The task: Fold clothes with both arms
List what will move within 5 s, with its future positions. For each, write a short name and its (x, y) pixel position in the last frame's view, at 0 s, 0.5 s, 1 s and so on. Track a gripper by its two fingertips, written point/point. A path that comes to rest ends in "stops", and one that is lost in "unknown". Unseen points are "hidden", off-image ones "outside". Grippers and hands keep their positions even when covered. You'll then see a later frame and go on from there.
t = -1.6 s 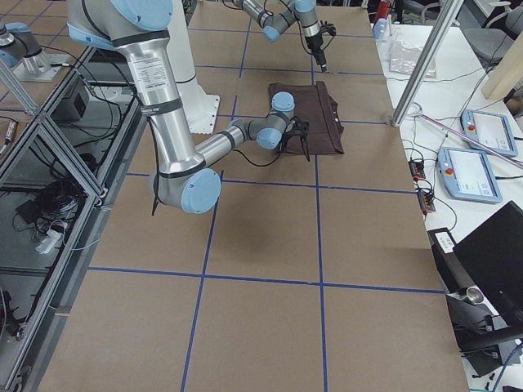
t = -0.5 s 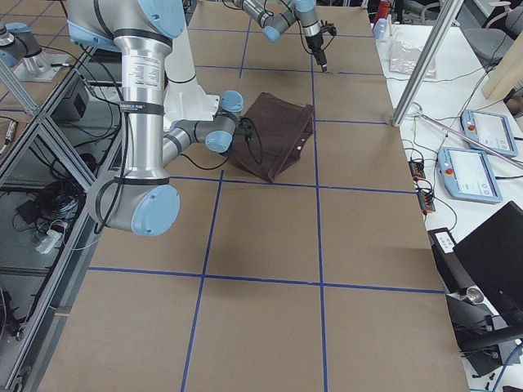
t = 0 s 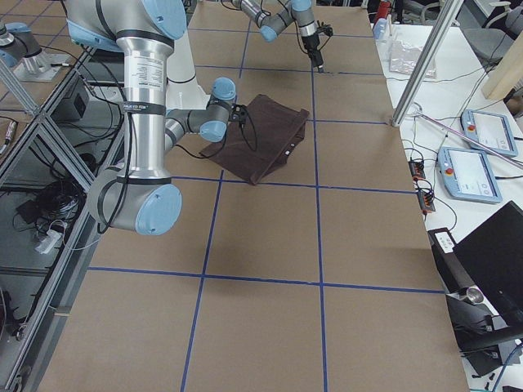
dark brown shirt: (259, 138) (259, 138) (259, 138) (259, 138) (259, 138) (259, 138) (259, 138) (270, 133) (285, 125) (300, 117) (299, 117)
robot's left gripper: (316, 68)/(321, 73) (285, 87)/(293, 91) (267, 91)/(276, 95) (256, 93)/(264, 98) (254, 95)/(262, 100) (255, 97)/(260, 100) (258, 99)/(258, 99) (270, 92)/(270, 92) (307, 87)/(307, 87) (338, 91)/(338, 91) (345, 95)/(345, 96)
robot's right gripper: (217, 126)/(216, 137) (254, 112)/(251, 132) (262, 108)/(260, 128) stops

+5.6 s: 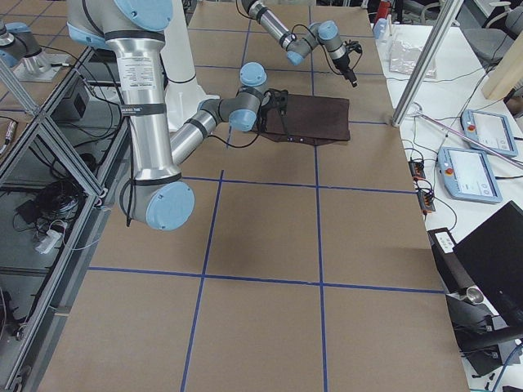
robot's left gripper: (348, 80)/(355, 87) (336, 71)/(341, 79) (319, 69)/(323, 76) (316, 69)/(319, 75) stops
robot's right gripper: (267, 109)/(265, 129) (273, 108)/(270, 124) (270, 109)/(269, 123) (260, 111)/(259, 124) (257, 115)/(256, 128) (256, 120)/(255, 131) (255, 124)/(253, 135) (255, 128)/(254, 138) (256, 130)/(254, 140) (255, 137)/(253, 147) (264, 130)/(261, 140)

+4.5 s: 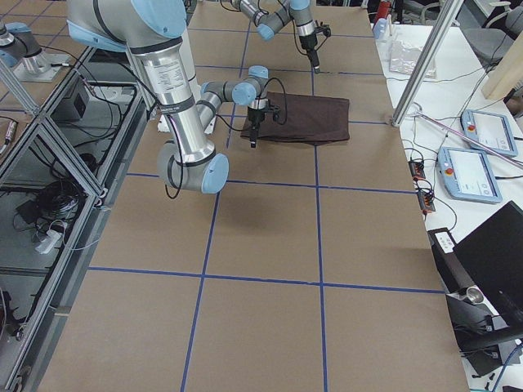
robot's left gripper: (314, 68)/(318, 74) (314, 68)/(318, 74) (314, 68)/(317, 74) (314, 68)/(318, 74) (315, 68)/(318, 74) (314, 68)/(318, 74) (314, 69)/(317, 75) (297, 75)/(302, 80) (268, 83)/(274, 88) (259, 88)/(265, 93) (259, 92)/(262, 95)
robot's right gripper: (255, 137)/(253, 147) (264, 129)/(262, 140) (287, 127)/(285, 138) (295, 132)/(294, 143) (295, 135)/(293, 146) (301, 142)/(299, 153) (305, 135)/(303, 147) (298, 113)/(296, 127) (292, 101)/(289, 116) stops

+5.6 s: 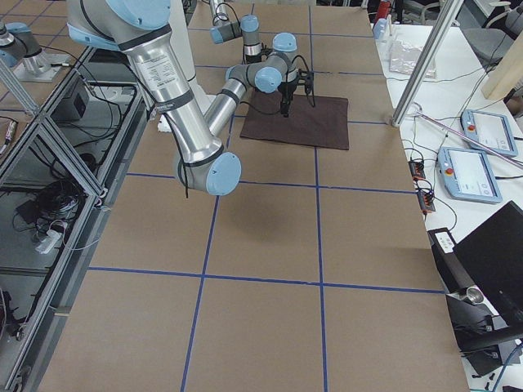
robot's right gripper: (290, 101)/(286, 117) (273, 107)/(264, 121) (254, 114)/(243, 126) (252, 123)/(241, 133) (252, 127)/(241, 137) (252, 127)/(242, 135) (252, 127)/(243, 135) (251, 127)/(243, 135) (251, 125)/(245, 130) (249, 126)/(247, 127) (253, 124)/(244, 131)

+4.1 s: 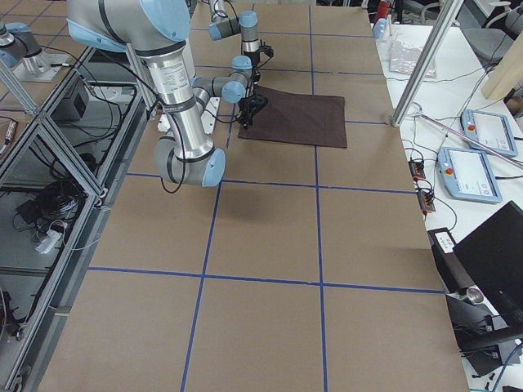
dark brown shirt: (294, 118) (294, 118) (294, 118) (294, 118) (294, 118) (294, 118) (293, 118) (293, 118) (291, 118) (285, 118) (279, 117)
robot's left gripper: (256, 89)/(256, 89) (256, 89)/(256, 90) (256, 89)/(256, 90) (256, 89)/(256, 89) (256, 89)/(256, 89) (257, 89)/(257, 89) (257, 89)/(257, 89) (257, 89)/(257, 89) (257, 89)/(257, 89) (255, 87)/(256, 87) (241, 85)/(241, 85)
robot's right gripper: (250, 124)/(246, 129) (249, 126)/(247, 128) (253, 123)/(243, 132) (252, 126)/(241, 135) (252, 127)/(241, 136) (251, 127)/(242, 134) (250, 127)/(244, 133) (250, 127)/(247, 129) (251, 125)/(250, 126) (248, 126)/(248, 126) (234, 116)/(234, 117)

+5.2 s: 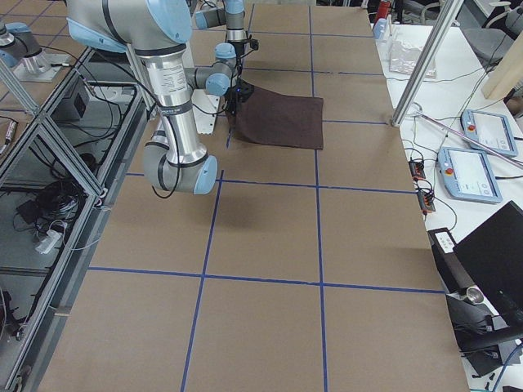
dark brown shirt: (276, 117) (286, 119) (296, 122) (306, 125) stops
robot's left gripper: (238, 84)/(238, 84) (256, 85)/(256, 85) (287, 88)/(287, 88) (319, 89)/(323, 91) (331, 73)/(337, 78) (329, 56)/(333, 61) (331, 43)/(333, 48) (330, 42)/(332, 48) (329, 42)/(331, 48) (329, 42)/(331, 47) (331, 32)/(331, 38)
robot's right gripper: (235, 115)/(234, 116) (260, 114)/(259, 115) (290, 120)/(290, 120) (325, 124)/(323, 127) (344, 119)/(339, 131) (336, 114)/(331, 127) (325, 113)/(325, 123) (325, 121)/(328, 129) (325, 128)/(328, 136) (346, 142)/(352, 150) (368, 156)/(377, 169)

